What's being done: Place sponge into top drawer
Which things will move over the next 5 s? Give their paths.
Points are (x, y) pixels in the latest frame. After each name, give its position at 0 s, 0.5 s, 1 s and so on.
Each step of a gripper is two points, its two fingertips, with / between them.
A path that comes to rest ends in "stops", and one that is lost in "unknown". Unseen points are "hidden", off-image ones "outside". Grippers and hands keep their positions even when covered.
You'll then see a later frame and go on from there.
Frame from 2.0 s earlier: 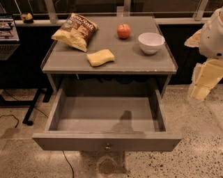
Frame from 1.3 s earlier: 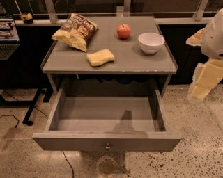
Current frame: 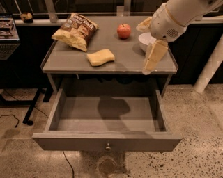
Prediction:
robot gripper: (137, 28)/(146, 74) (131, 27)/(140, 71) (127, 29)/(136, 70) (122, 30)/(132, 69) (113, 31)/(126, 66) (110, 32)/(123, 66) (108, 34)/(120, 66) (103, 38)/(116, 68) (99, 42)/(112, 70) (99, 45)/(111, 69) (99, 49)/(108, 67)

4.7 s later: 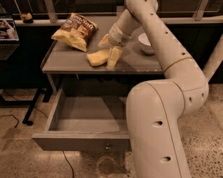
yellow sponge: (101, 58) (100, 59) (102, 58) (103, 56) (105, 54) (113, 47) (115, 57) (115, 67) (116, 71) (121, 79) (126, 86)
robot gripper: (99, 46)/(110, 69) (99, 51)/(107, 66) (101, 51)/(107, 63) (104, 49)/(109, 61) (106, 47)/(111, 58) (114, 40)/(116, 55) (116, 51)/(117, 65) (117, 61)/(117, 75) (118, 65)/(118, 79) (125, 74)/(123, 88) (130, 81)/(127, 94)

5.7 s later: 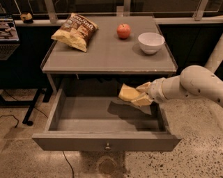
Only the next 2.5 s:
yellow sponge: (131, 94) (133, 97) (136, 100) stops
robot gripper: (135, 90)/(132, 102) (137, 93)/(134, 104) (140, 97)/(136, 107) stops

